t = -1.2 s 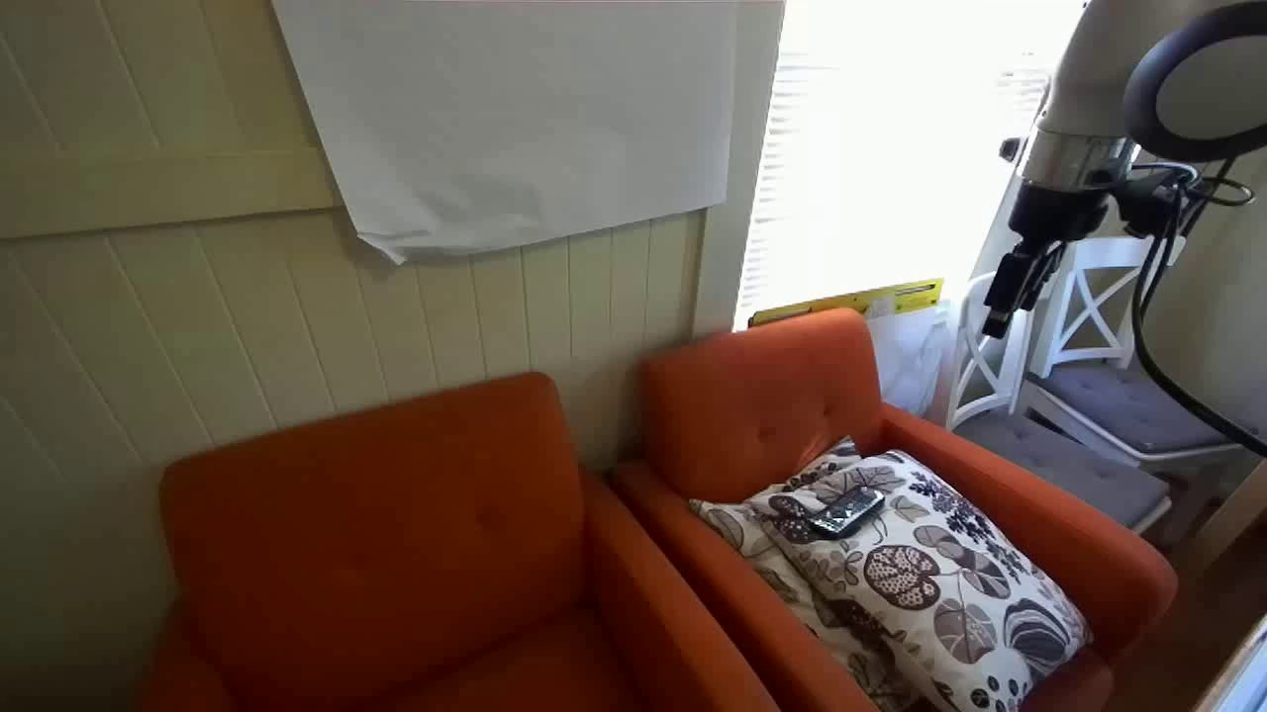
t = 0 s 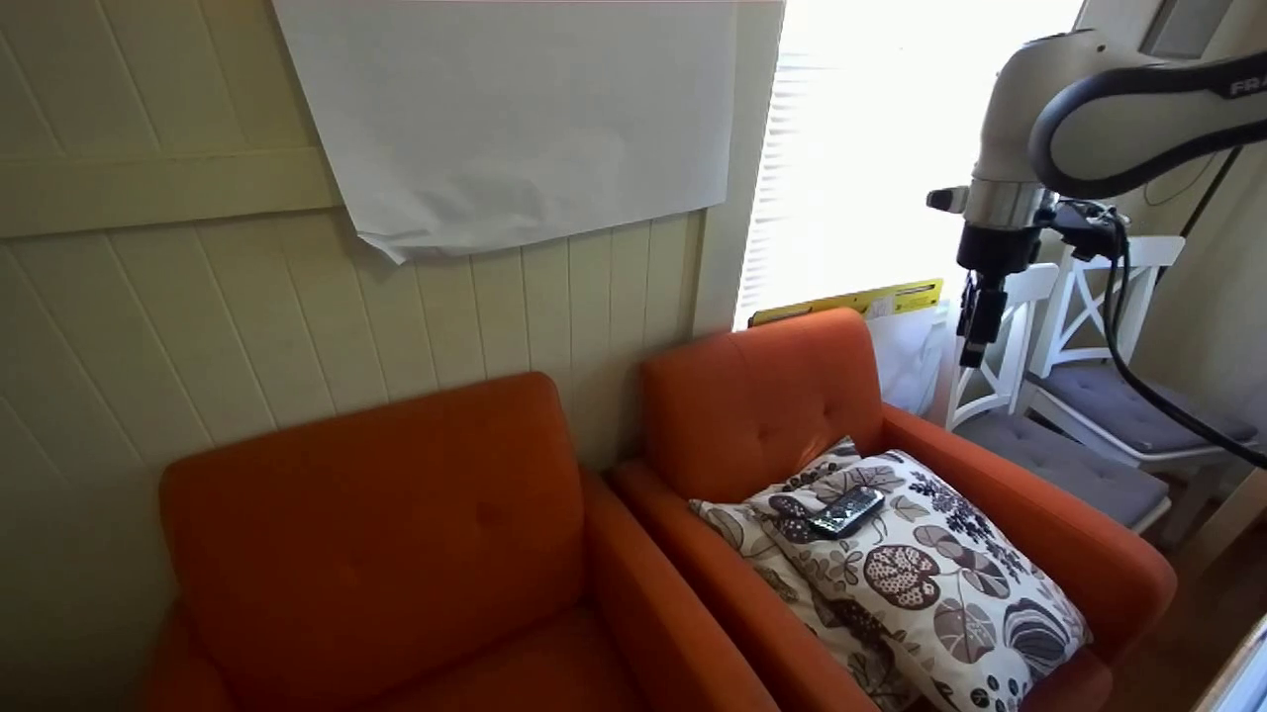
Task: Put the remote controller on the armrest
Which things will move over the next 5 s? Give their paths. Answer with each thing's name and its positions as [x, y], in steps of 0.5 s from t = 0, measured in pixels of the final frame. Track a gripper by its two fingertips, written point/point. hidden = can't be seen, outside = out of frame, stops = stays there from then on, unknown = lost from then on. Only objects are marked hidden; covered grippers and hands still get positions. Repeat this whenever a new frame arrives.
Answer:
gripper: [966, 336]/[970, 364] [944, 347]/[955, 375] [947, 372]/[973, 401] [912, 393]/[938, 425] [881, 412]/[917, 441] [856, 462]/[900, 483] [852, 469]/[897, 490] [839, 485]/[884, 508] [833, 501]/[881, 521] [835, 507]/[874, 523] [836, 508]/[867, 521]

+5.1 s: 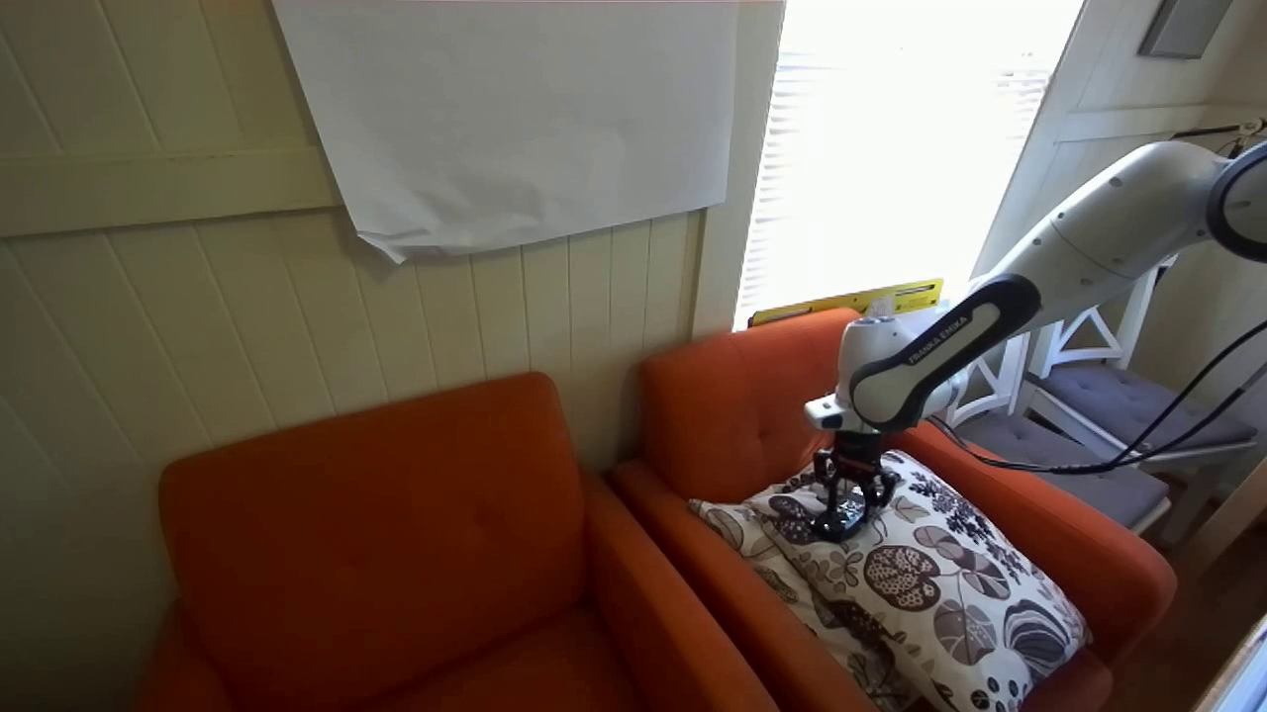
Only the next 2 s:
black remote controller: [845, 514] [838, 548] [830, 581] [821, 593] [812, 603]
gripper: [835, 509]/[867, 522] [826, 539]/[864, 545] [810, 581]/[851, 580] [800, 594]/[840, 587] [785, 598]/[821, 588]

